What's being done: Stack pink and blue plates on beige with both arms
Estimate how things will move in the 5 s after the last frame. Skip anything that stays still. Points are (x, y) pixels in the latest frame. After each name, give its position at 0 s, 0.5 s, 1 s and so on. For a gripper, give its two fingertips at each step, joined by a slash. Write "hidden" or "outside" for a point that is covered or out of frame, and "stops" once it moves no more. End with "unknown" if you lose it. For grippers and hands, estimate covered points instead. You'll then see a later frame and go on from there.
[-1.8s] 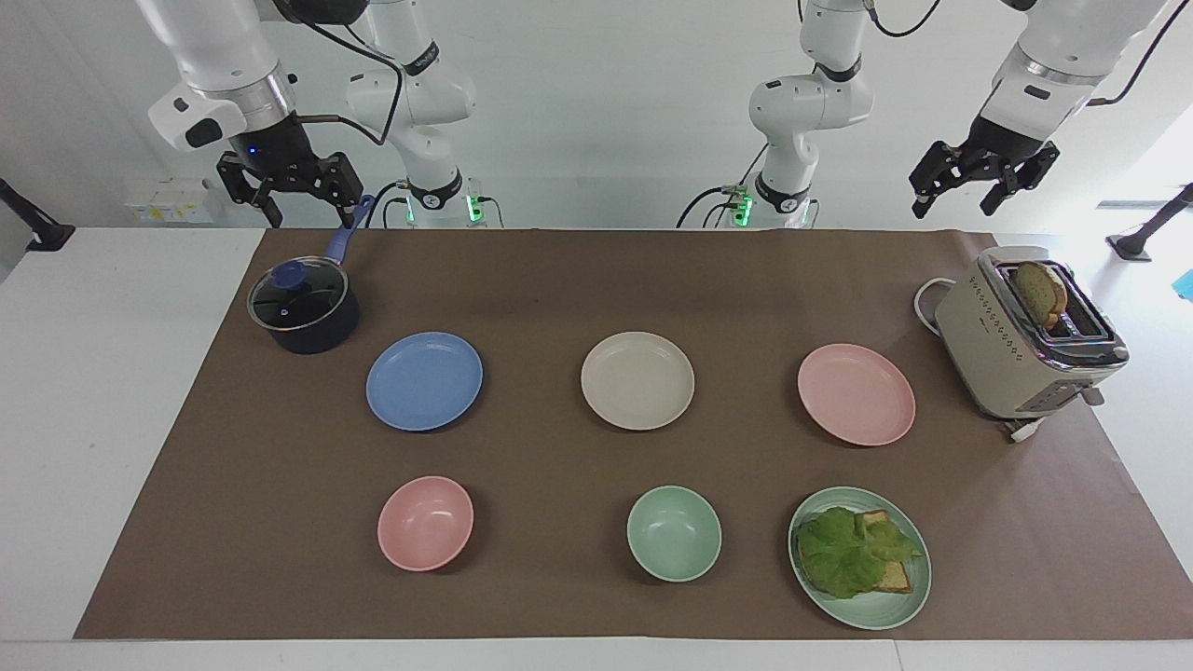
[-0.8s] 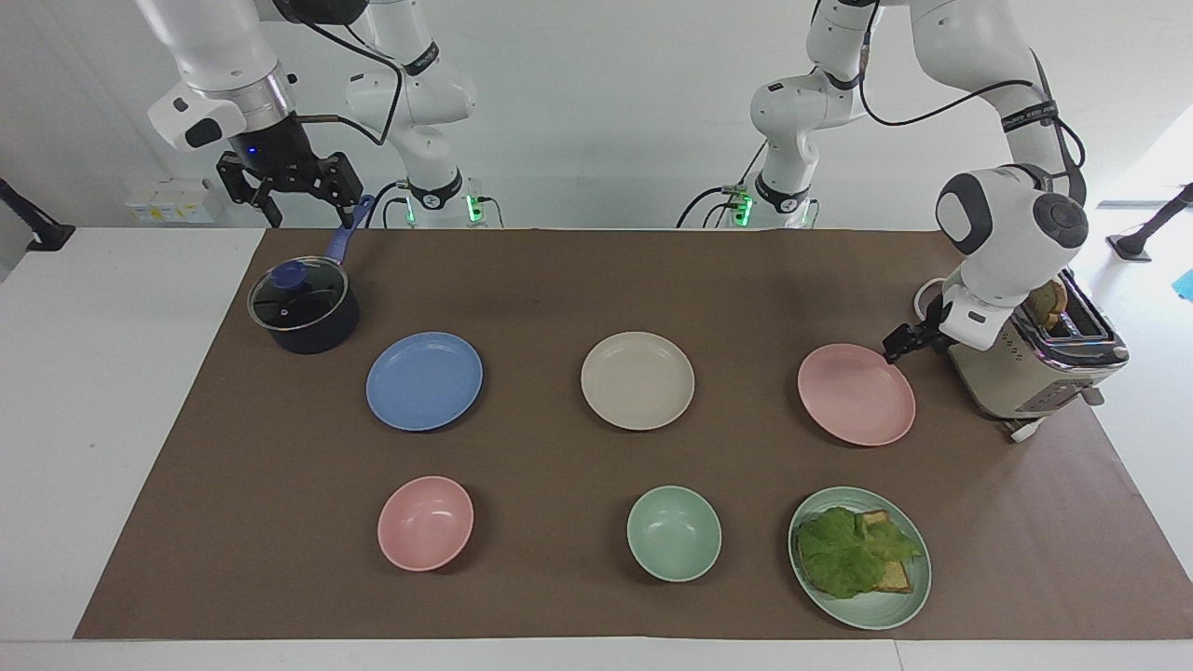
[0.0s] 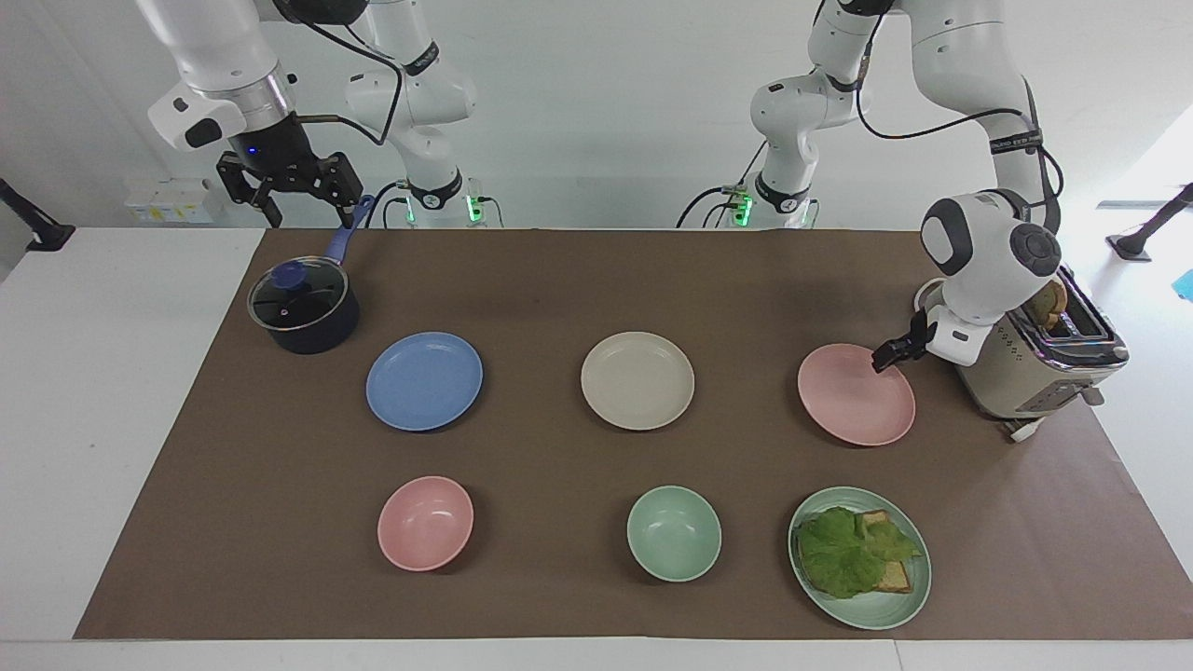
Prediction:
pink plate: (856, 393) (847, 377) (800, 365) (704, 360) (650, 370) (640, 378) stops
robot's left gripper: (886, 368)/(900, 363) (892, 359)/(894, 358) (870, 343)/(872, 342) (751, 332)/(753, 331) (693, 354)/(695, 354) (683, 363)/(707, 355) (760, 359)/(807, 350) (886, 292)/(944, 286) (927, 238)/(989, 234) (929, 232)/(993, 230) (945, 234)/(1010, 234)

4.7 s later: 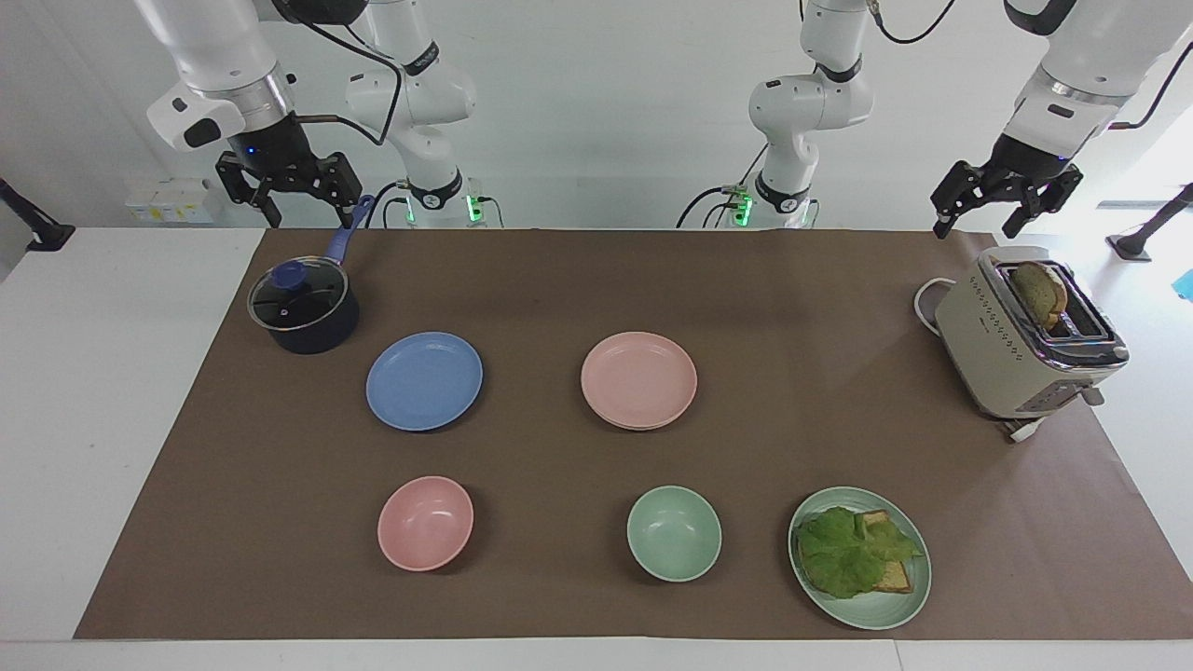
robot's right gripper: (279, 223)/(346, 223) (279, 223)/(346, 223) (279, 227)/(346, 227) (308, 312)/(369, 306) (321, 346)/(380, 340) (321, 346)/(380, 340) (348, 381)/(401, 373) (349, 380)/(399, 371) (369, 380)/(389, 376) (377, 378)/(380, 377) (366, 365)/(370, 364)

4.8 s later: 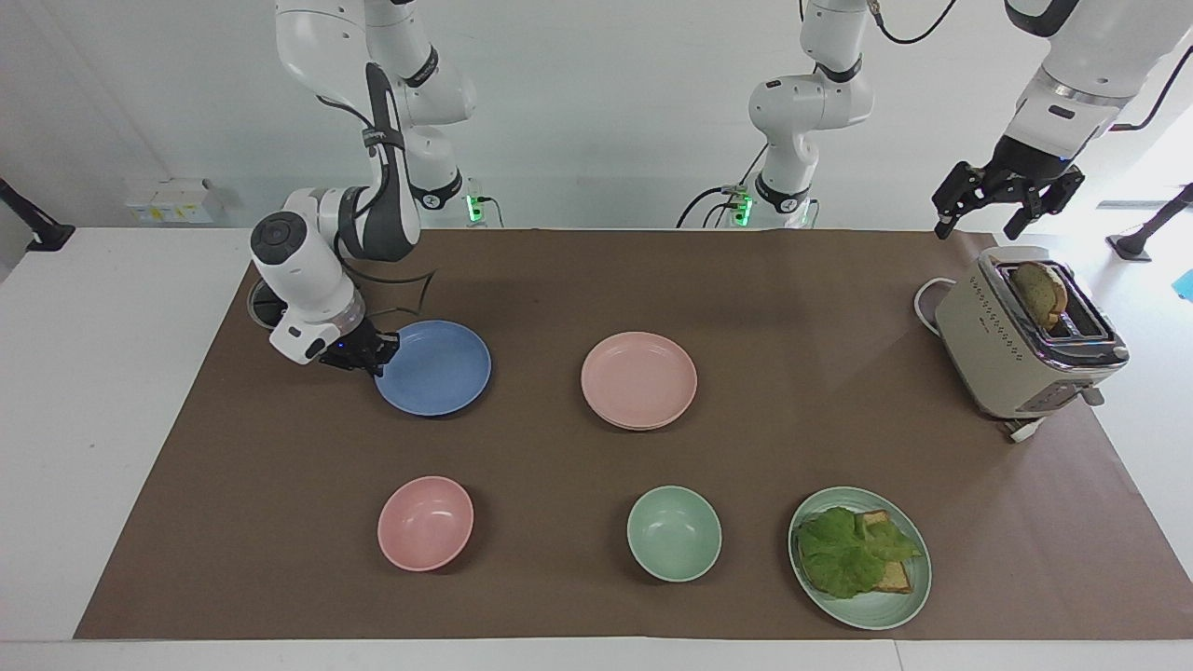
blue plate: (432, 367) (431, 356) (508, 352) (551, 351) (594, 352) (631, 360) (637, 365) (634, 371) stops
robot's right gripper: (370, 371)/(373, 371) (369, 359)/(372, 359) (443, 352)/(447, 351) (477, 348)/(480, 347) (539, 347)/(542, 347) (578, 353)/(581, 353) (580, 365)/(582, 364) (570, 372)/(578, 371) (536, 377)/(584, 373) (443, 345)/(501, 346) (379, 287)/(442, 289)

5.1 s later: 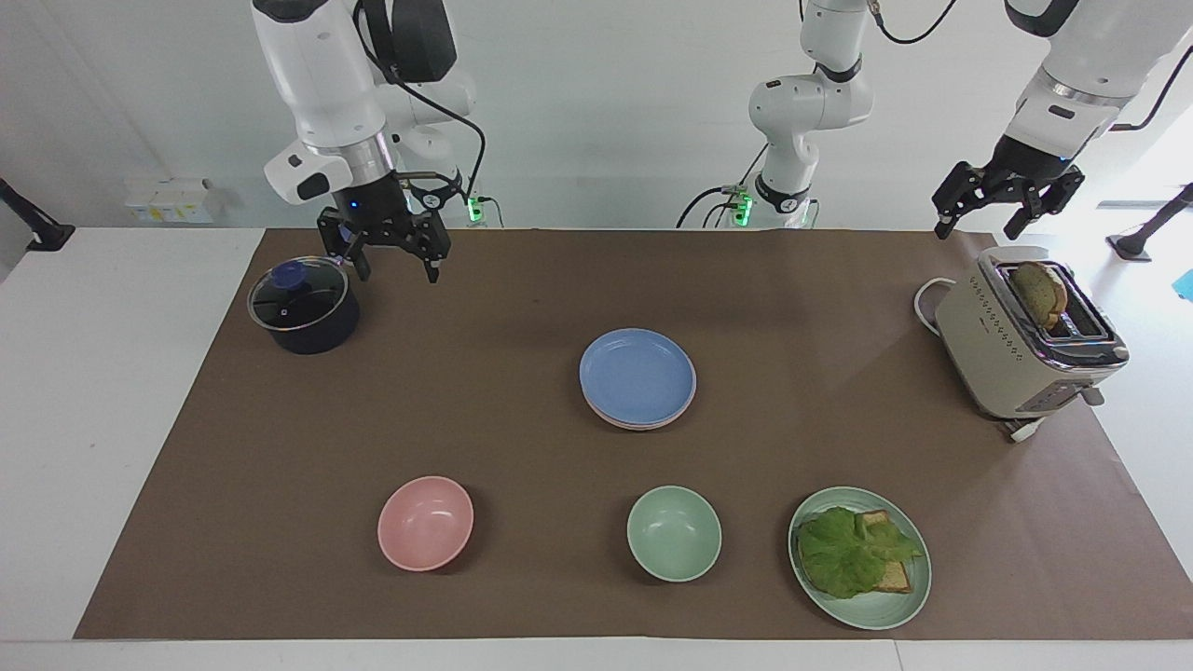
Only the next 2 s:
robot's right gripper: (369, 276)/(432, 278) (319, 244)/(383, 246) (290, 203)/(359, 205) (286, 229)/(355, 229) (286, 228)/(356, 229)

